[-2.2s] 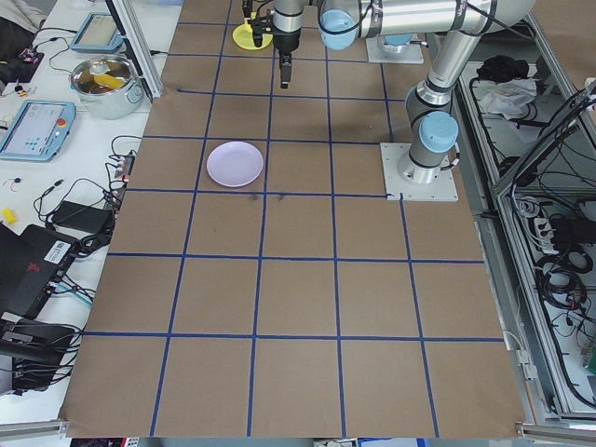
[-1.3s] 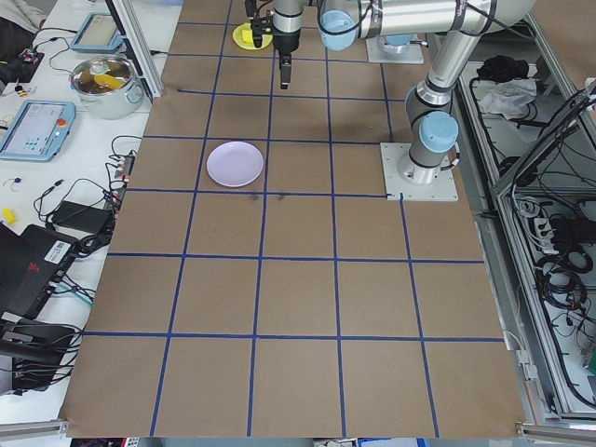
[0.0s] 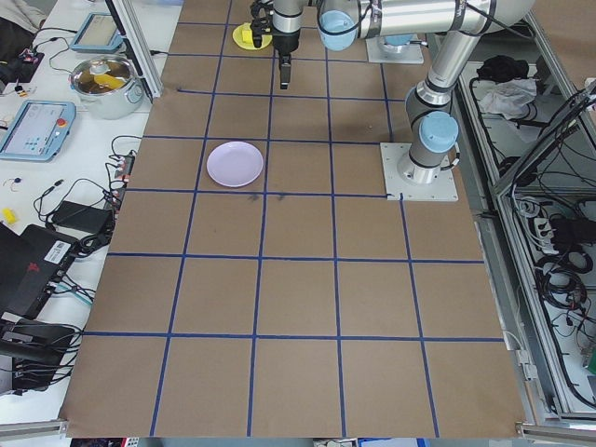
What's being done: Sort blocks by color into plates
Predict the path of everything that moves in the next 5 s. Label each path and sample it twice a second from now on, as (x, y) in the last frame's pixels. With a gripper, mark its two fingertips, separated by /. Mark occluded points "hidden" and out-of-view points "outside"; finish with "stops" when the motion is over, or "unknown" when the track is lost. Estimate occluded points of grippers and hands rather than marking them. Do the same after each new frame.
purple block: hidden hidden hidden (292, 76) (293, 88) (294, 100) (294, 110) stops
left gripper: (256, 20)/(256, 14) (267, 37)/(267, 31) (279, 54)/(279, 49) (290, 71)/(290, 66) (292, 82)/(292, 77) (295, 94)/(294, 87) (297, 103)/(296, 97) outside outside outside outside
right gripper: (284, 89)/(285, 81) (284, 90)/(285, 81) (284, 90)/(285, 81) (284, 90)/(285, 81) (284, 90)/(285, 81) (284, 90)/(285, 81) (285, 90)/(286, 81) (290, 87)/(291, 78) (294, 84)/(296, 75) (299, 81)/(301, 73) (300, 86)/(301, 77)

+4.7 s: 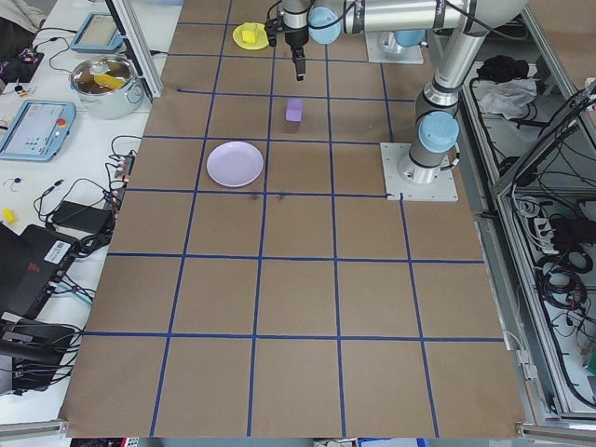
purple block: (294, 110) (294, 110) (294, 110) (294, 110) (294, 110) (294, 110) (292, 109) (287, 108) (283, 107) (266, 116) (244, 131)
right gripper: (300, 80)/(302, 72) (300, 88)/(300, 80) (300, 96)/(299, 88) (299, 103)/(297, 94) (295, 107)/(294, 99) (292, 112)/(291, 103) (288, 113)/(287, 104) (284, 112)/(283, 103) (280, 110)/(278, 102) (263, 119)/(261, 111) (240, 132)/(239, 124)

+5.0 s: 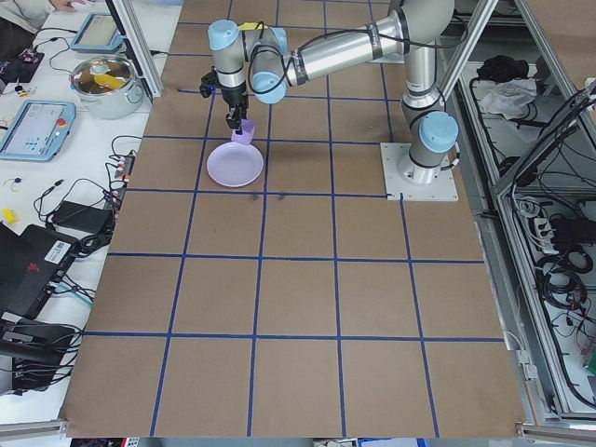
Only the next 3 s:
purple block: (243, 131) (238, 145) (233, 157) (230, 163) (228, 169) stops
right gripper: (238, 133)/(237, 125) (232, 148)/(231, 140) (230, 152)/(230, 143) (238, 126)/(238, 117) (246, 100)/(246, 91) (260, 85)/(261, 75) (275, 73)/(276, 63)

